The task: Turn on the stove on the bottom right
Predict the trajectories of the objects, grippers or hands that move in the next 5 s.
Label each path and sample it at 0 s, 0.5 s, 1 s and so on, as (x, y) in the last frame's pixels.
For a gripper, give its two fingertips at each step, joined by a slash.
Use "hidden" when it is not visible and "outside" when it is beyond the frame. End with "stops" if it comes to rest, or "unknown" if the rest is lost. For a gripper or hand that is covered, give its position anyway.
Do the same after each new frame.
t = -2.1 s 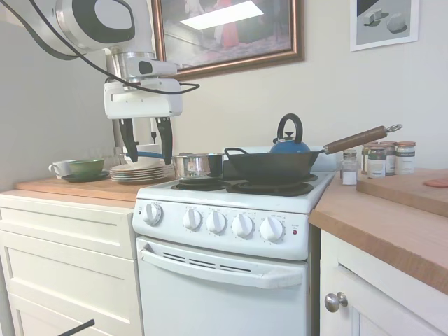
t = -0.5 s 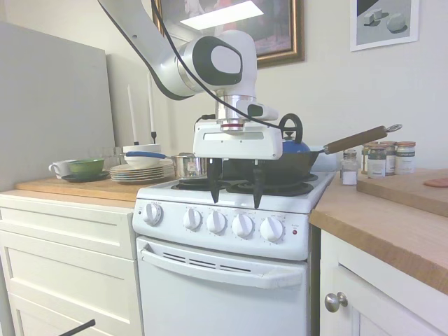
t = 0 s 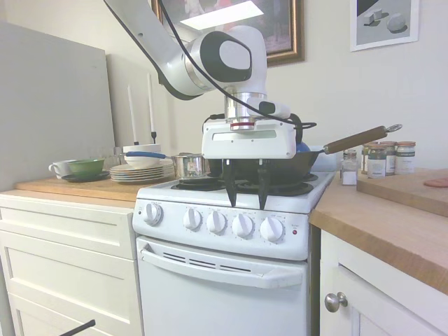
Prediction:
robot gripper: (234, 207)/(262, 209) (250, 208)/(264, 209) (258, 218)/(267, 219) (268, 226)/(276, 227) (271, 228)/(279, 228) (270, 226)/(277, 226) (269, 223)/(275, 224) (258, 223)/(265, 224) (254, 223)/(264, 224) (251, 221)/(259, 223) (251, 225)/(258, 228)

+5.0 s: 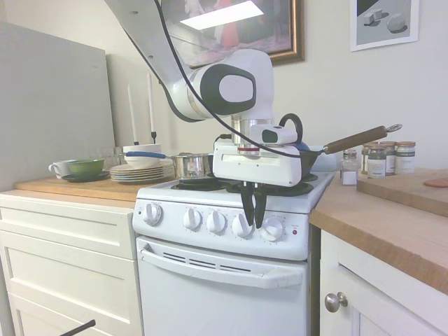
robot gripper: (251, 225)/(258, 228) (252, 225)/(256, 226) (256, 221)/(264, 224) (253, 220)/(259, 223) (254, 225)/(257, 226) (254, 229)/(256, 230) (256, 235)/(258, 235) (260, 239)/(262, 240) (274, 245)/(276, 246) (288, 251)/(290, 251) (260, 223)/(262, 223)

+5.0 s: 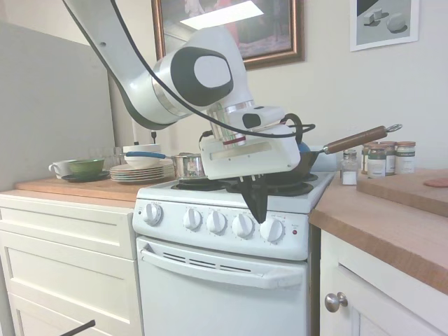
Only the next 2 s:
robot gripper: (260, 223)/(262, 223) (216, 209)/(218, 209) (197, 202)/(199, 202) (180, 196)/(196, 198) (167, 192)/(193, 196)

